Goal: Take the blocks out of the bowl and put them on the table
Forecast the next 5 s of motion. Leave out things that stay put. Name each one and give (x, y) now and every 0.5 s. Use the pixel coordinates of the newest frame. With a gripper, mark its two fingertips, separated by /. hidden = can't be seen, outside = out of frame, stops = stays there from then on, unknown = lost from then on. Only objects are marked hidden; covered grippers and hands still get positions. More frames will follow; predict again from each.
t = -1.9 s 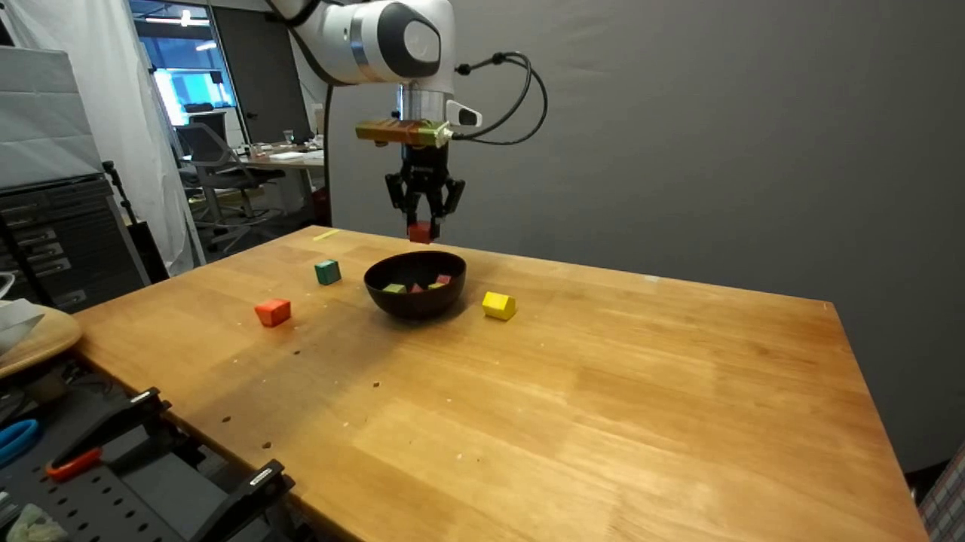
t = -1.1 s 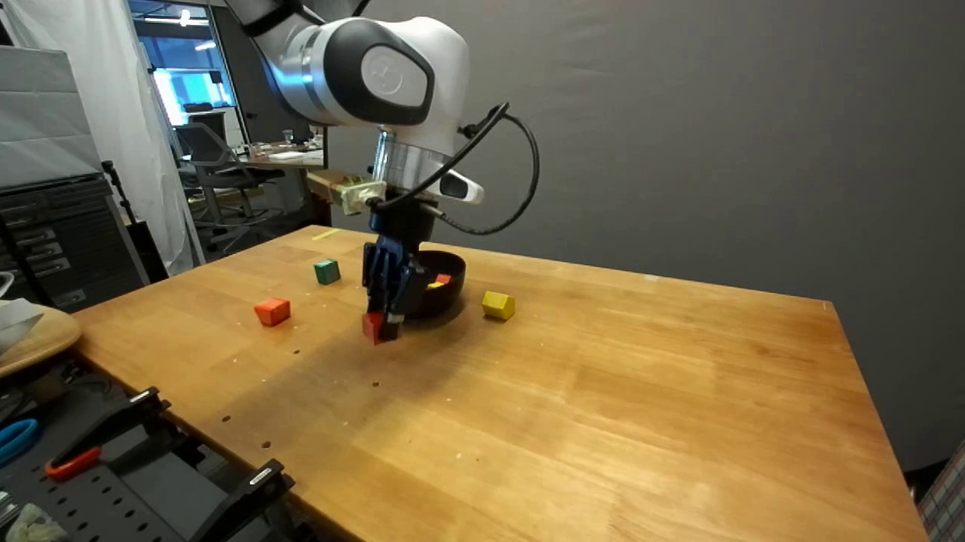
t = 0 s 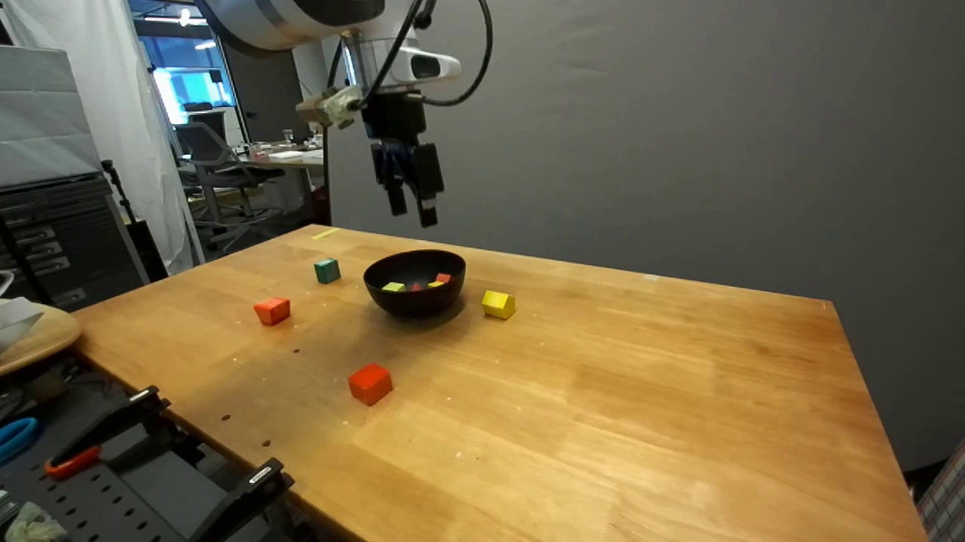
small red block: (443, 280) (443, 280) (443, 280) hidden (446, 279) (434, 270) (422, 260) (359, 277) (296, 294) (280, 342) (309, 360)
gripper: (430, 227)/(401, 217) (428, 247)/(389, 237) (431, 261)/(393, 251) (448, 286)/(410, 276) (460, 293)/(426, 286) (452, 291)/(425, 287) (433, 263)/(417, 260) (392, 242)/(378, 237) (292, 281)/(282, 270) (281, 340)/(274, 326) (303, 339)/(287, 308)

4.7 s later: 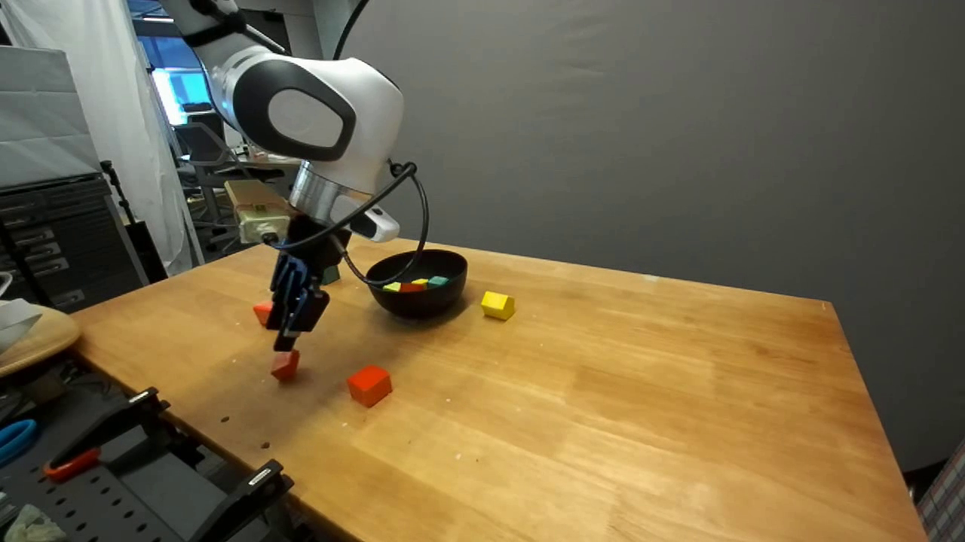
small red block: (285, 364) (322, 357) stops
teal cube: (436, 283) (436, 283) (436, 283) (436, 283) (435, 283) (432, 282) (415, 262) (437, 303) (417, 353) (407, 373) (407, 373)
gripper: (283, 351)/(274, 331) (327, 308)/(306, 279) (398, 242)/(368, 224) (440, 267)/(410, 253) (451, 285)/(425, 272) (447, 291)/(435, 285) (428, 269)/(417, 261) (445, 308)/(439, 295) (439, 365)/(441, 336) (446, 282)/(437, 249) (431, 237)/(406, 219)

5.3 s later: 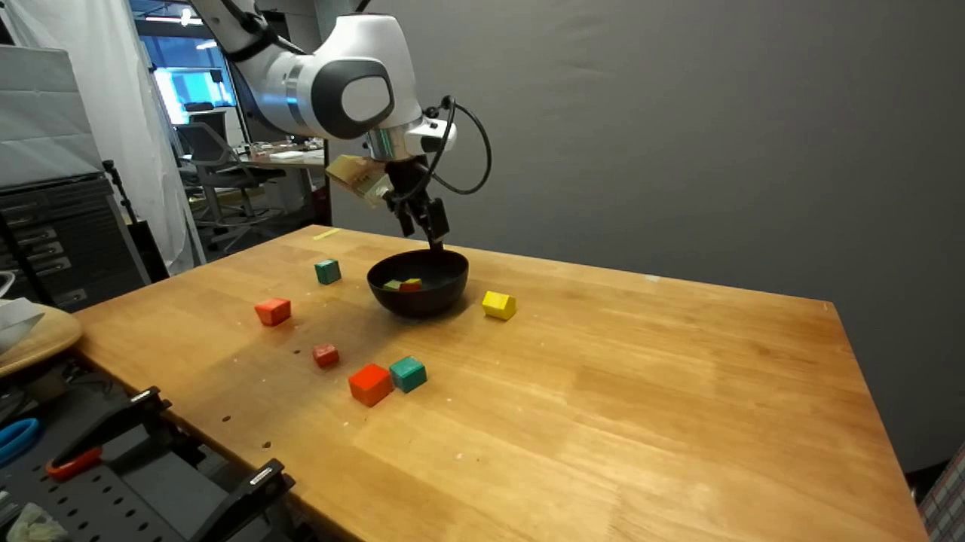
gripper: (436, 252)/(408, 236) (443, 274)/(417, 256) (434, 281)/(411, 259) (414, 304)/(403, 291) (415, 302)/(405, 291) (414, 232)/(414, 232) (420, 247)/(407, 238) (429, 295)/(403, 271) (431, 305)/(407, 284) (441, 305)/(418, 291) (438, 296)/(427, 291)

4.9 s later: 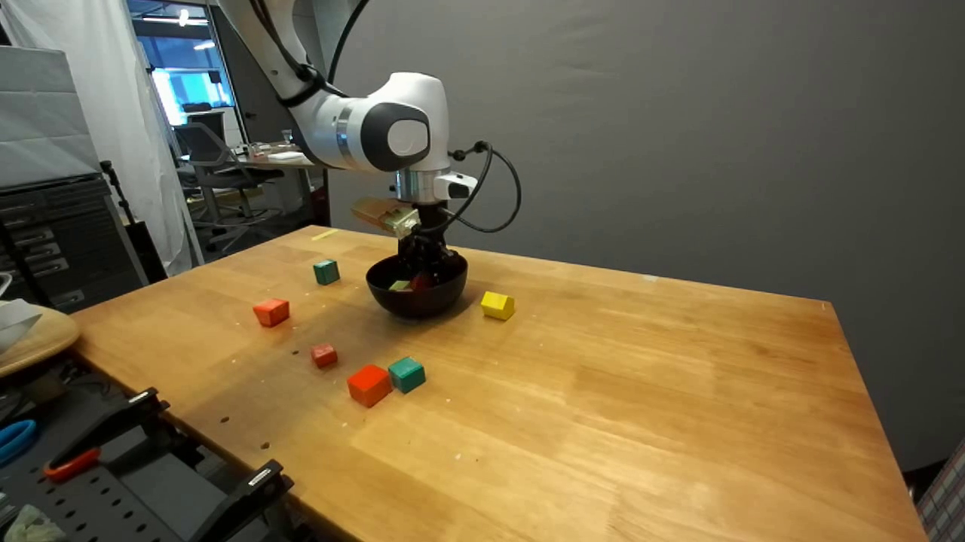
gripper: (438, 301)/(424, 294) (432, 284)/(431, 283) (438, 282)/(427, 272) (438, 284)/(413, 265) (417, 290)/(399, 274) (409, 291)/(404, 285) (413, 251)/(411, 249) (419, 249)/(406, 236) (428, 276)/(408, 251) (433, 289)/(415, 265) (441, 284)/(424, 262)

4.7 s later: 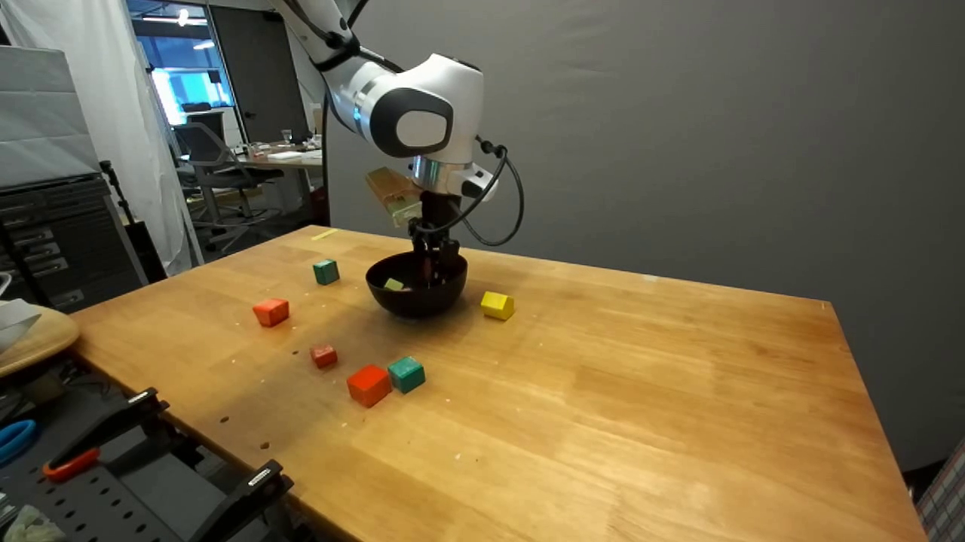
orange-red block: hidden hidden hidden hidden hidden hidden hidden (404, 297) (403, 290) (423, 248) (461, 229)
dark red block: (431, 268) (436, 268) (438, 268) (440, 268) (440, 269) (440, 270) (441, 272) hidden (397, 274) stops
black bowl: (416, 283) (418, 283) (420, 280) (422, 279) (420, 280) (418, 281) (418, 282) (407, 279) (396, 281) (390, 284) (389, 285)
lime green block: (394, 285) (394, 283) (396, 279) (398, 276) (397, 278) (397, 281) (397, 282) (383, 283) (373, 291) hidden hidden
gripper: (435, 288)/(418, 265) (445, 285)/(428, 262) (450, 289)/(435, 270) (448, 287)/(436, 271) (442, 277)/(431, 261) (428, 240)/(416, 223) (422, 282)/(408, 252) (416, 312)/(406, 293) (415, 305)/(407, 292) (426, 267)/(417, 255) (486, 210)/(475, 199)

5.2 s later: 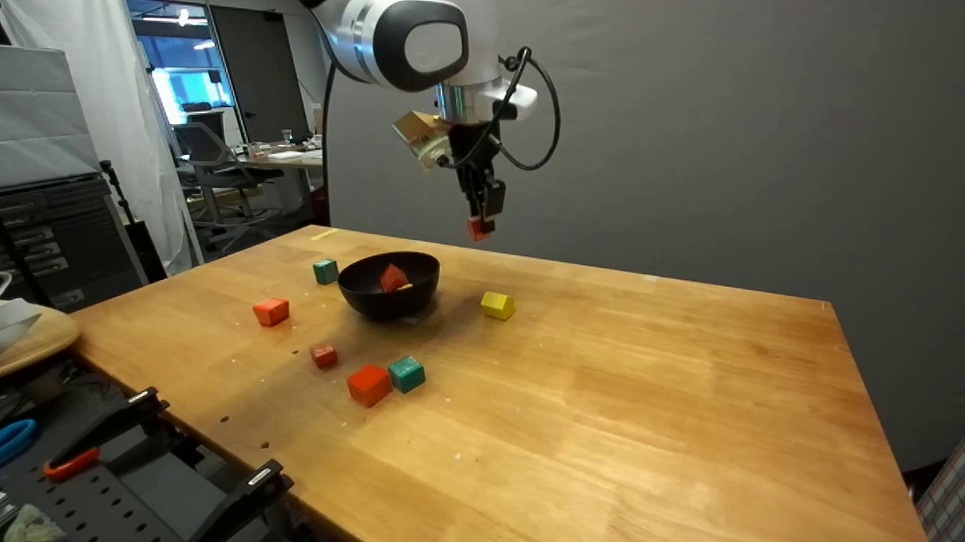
orange-red block: (478, 229) (479, 273) (488, 292) stops
dark red block: (392, 279) (392, 279) (392, 279) (390, 280) (389, 281) (388, 281) (393, 280) (398, 274) (385, 263) (319, 237) (283, 278)
gripper: (489, 231)/(479, 220) (488, 277)/(477, 264) (482, 246)/(463, 224) (411, 254)/(395, 231) (400, 292)/(388, 267) (395, 303)/(383, 278) (402, 305)/(387, 285) (410, 298)/(399, 288) (410, 273)/(399, 263) (318, 248)/(310, 235) (268, 290)/(267, 274)

